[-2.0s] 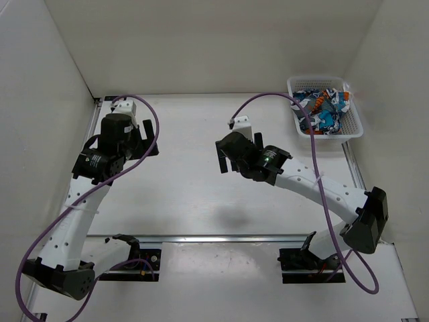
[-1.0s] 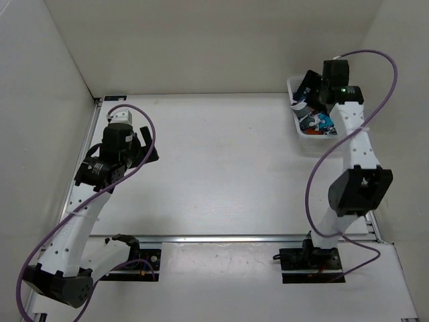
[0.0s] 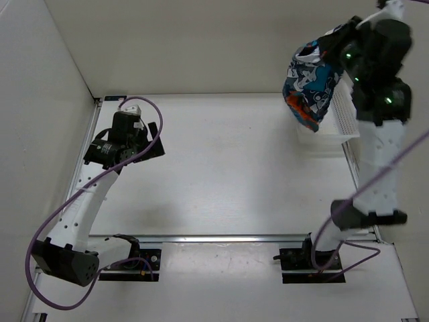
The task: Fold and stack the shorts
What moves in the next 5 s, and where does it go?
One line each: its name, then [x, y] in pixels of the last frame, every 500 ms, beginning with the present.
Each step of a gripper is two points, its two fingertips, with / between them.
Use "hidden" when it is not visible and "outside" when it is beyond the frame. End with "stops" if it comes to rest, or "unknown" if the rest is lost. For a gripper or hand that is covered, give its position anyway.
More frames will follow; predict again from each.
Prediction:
colorful patterned shorts: [314, 79] [248, 163] [221, 199] [221, 200] [222, 202] [218, 190] [214, 190] [214, 171] [215, 167] [216, 169] [205, 161]
robot's left gripper: [138, 156]/[162, 149] [127, 144]/[151, 135] [167, 179]/[189, 176] [231, 186]/[254, 193] [235, 188]/[235, 188] [187, 148]/[187, 148] [169, 139]/[169, 139] [149, 111]/[169, 102] [166, 171]/[187, 165] [194, 182]/[195, 182] [161, 143]/[161, 143]
robot's right gripper: [320, 39]/[320, 39] [238, 125]/[255, 128] [258, 170]/[277, 174] [256, 200]/[276, 205] [265, 205]/[285, 213] [243, 196]/[263, 200] [252, 182]/[252, 182] [247, 138]/[268, 142] [258, 183]/[280, 190] [257, 189]/[266, 196] [266, 161]/[266, 161]

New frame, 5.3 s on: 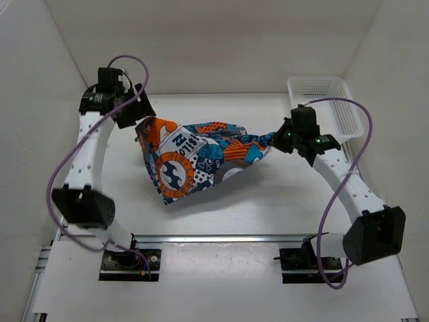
colorful patterned shorts: [198, 156] [206, 171] [207, 172] [215, 166] [215, 161] [212, 159] [210, 154] [207, 144] [200, 129] [201, 158] [203, 181]
robot's left gripper: [136, 123]/[154, 114] [143, 176]/[160, 167] [166, 213]/[180, 205] [177, 189]/[177, 189] [152, 148]/[171, 139] [140, 194]/[157, 182] [156, 180]/[156, 180] [154, 165]/[154, 165] [116, 87]/[116, 87] [77, 109]/[77, 109] [132, 88]/[132, 88]
robot's right gripper: [269, 142]/[269, 142] [267, 157]/[267, 157] [268, 163]/[268, 163] [274, 193]/[274, 193] [246, 181]/[262, 189] [257, 201]/[273, 209] [251, 204]/[264, 215] [252, 175]/[252, 175] [285, 106]/[285, 106] [327, 122]/[327, 122] [272, 127]/[272, 127]

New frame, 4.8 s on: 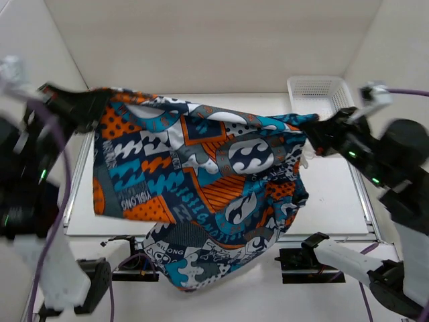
colorful patterned shorts: [200, 181] [206, 180] [200, 168] [209, 182] [209, 189] [209, 190] [212, 188] [217, 186] [218, 185] [221, 181] [224, 174]
robot's left gripper: [108, 86]/[108, 86] [147, 113]/[147, 113] [145, 105]/[145, 105] [152, 144]/[152, 144] [156, 216]/[173, 206] [154, 200]/[172, 189] [152, 174]/[169, 162] [149, 185]/[167, 174] [158, 207]/[170, 199] [168, 174]/[168, 174] [167, 179]/[167, 179]
robot's right gripper: [300, 122]/[300, 122] [257, 135]/[257, 135] [252, 120]/[252, 120] [267, 144]/[267, 144] [268, 173]/[284, 178] [259, 175]/[278, 183] [265, 172]/[265, 172] [271, 190]/[272, 191] [273, 186]/[274, 186] [274, 181]/[275, 182] [276, 168]/[276, 169]

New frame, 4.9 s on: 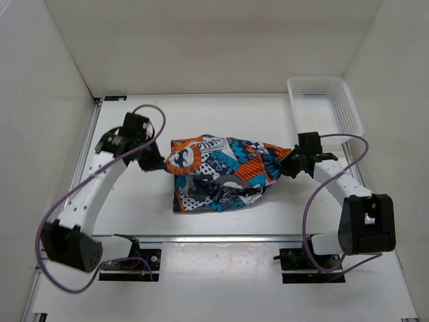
colorful patterned shorts: [223, 173] [226, 178] [226, 178] [227, 178] [229, 178] [233, 178] [234, 178] [235, 178] [227, 175] [222, 173] [223, 173]
robot's left gripper: [166, 167]/[166, 167] [159, 211]/[179, 200] [163, 205]/[182, 196] [176, 207]/[176, 207] [177, 207]/[184, 204] [185, 196]/[185, 196] [185, 212]/[194, 209] [188, 218]/[201, 215] [177, 200]/[177, 200] [161, 199]/[180, 191] [169, 179]/[169, 179]
robot's right gripper: [275, 168]/[275, 168] [277, 166]/[291, 181] [279, 177]/[294, 191] [288, 186]/[288, 186] [289, 186]/[289, 186] [292, 168]/[292, 168] [291, 166]/[304, 176] [286, 172]/[302, 183] [273, 171]/[288, 182] [271, 174]/[287, 181] [278, 174]/[278, 174]

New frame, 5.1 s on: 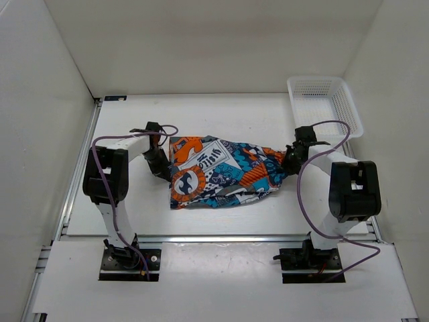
colorful patterned shorts: [223, 172] [221, 169] [203, 169] [195, 169] [196, 169] [181, 164] [178, 160] [178, 159] [178, 159] [178, 158] [193, 163]
robot's left gripper: [169, 180]/[169, 180] [172, 177]/[172, 177] [174, 176]/[174, 176] [173, 175]/[173, 175] [150, 168]/[150, 168] [155, 168]/[155, 168] [153, 167]/[153, 167] [142, 146]/[155, 140] [155, 155]/[175, 152] [167, 143]/[167, 143] [171, 140]/[171, 140]
robot's right gripper: [279, 173]/[279, 173] [273, 149]/[273, 149] [207, 156]/[207, 156] [190, 161]/[190, 161] [202, 165]/[202, 165] [186, 147]/[186, 147] [165, 164]/[182, 157] [211, 146]/[224, 146] [202, 166]/[218, 168] [204, 168]/[204, 168] [223, 172]/[223, 172]

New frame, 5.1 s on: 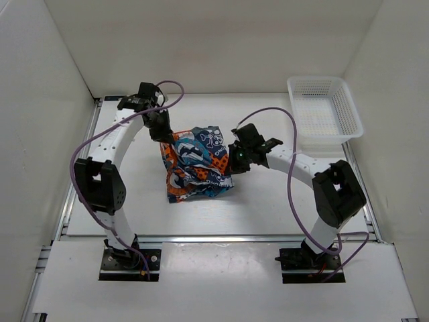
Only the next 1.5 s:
robot's left gripper: [173, 142]/[173, 142] [167, 152]/[168, 151] [150, 157]/[159, 153] [178, 146]/[178, 146]
robot's right gripper: [226, 173]/[226, 173] [224, 175]/[243, 175] [235, 167]/[257, 167] [223, 157]/[223, 157]

